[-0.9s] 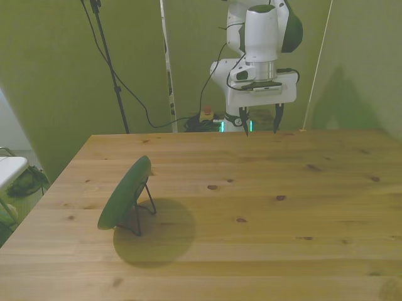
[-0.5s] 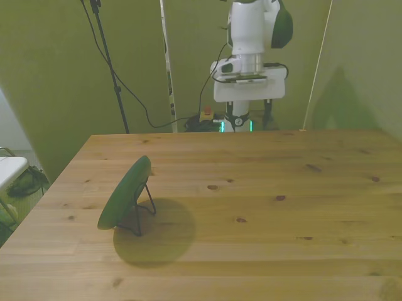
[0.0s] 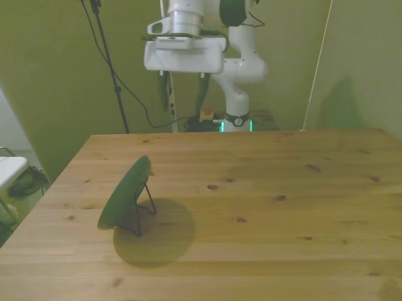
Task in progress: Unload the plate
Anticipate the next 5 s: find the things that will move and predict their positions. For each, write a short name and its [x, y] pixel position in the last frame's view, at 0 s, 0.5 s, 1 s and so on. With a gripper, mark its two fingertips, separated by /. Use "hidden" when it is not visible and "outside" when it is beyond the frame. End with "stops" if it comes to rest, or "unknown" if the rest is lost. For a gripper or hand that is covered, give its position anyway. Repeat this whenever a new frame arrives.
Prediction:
green plate: [124, 193] [124, 193] [124, 193] [124, 193] [124, 193] [124, 193] [124, 193] [122, 191] [115, 185] [117, 163] [137, 136]
gripper: [166, 108]/[195, 111] [148, 110]/[178, 110] [119, 125]/[148, 120] [117, 153]/[145, 146] [138, 165]/[167, 157] [135, 171]/[162, 164] [141, 174]/[156, 170] [139, 173]/[144, 172] [136, 170]/[137, 170] [127, 148]/[127, 148] [166, 99]/[166, 99]

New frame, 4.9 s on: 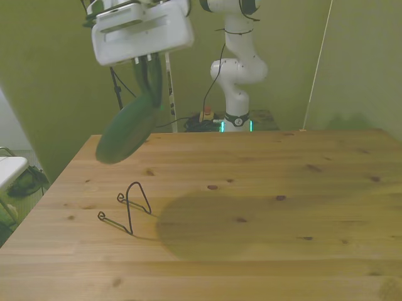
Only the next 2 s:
green plate: [129, 128] [172, 170] [203, 208] [196, 220] [193, 225]
gripper: [154, 105]/[154, 105] [209, 135]/[209, 135] [232, 207]/[232, 207] [228, 224]/[228, 224] [224, 222]/[230, 224]

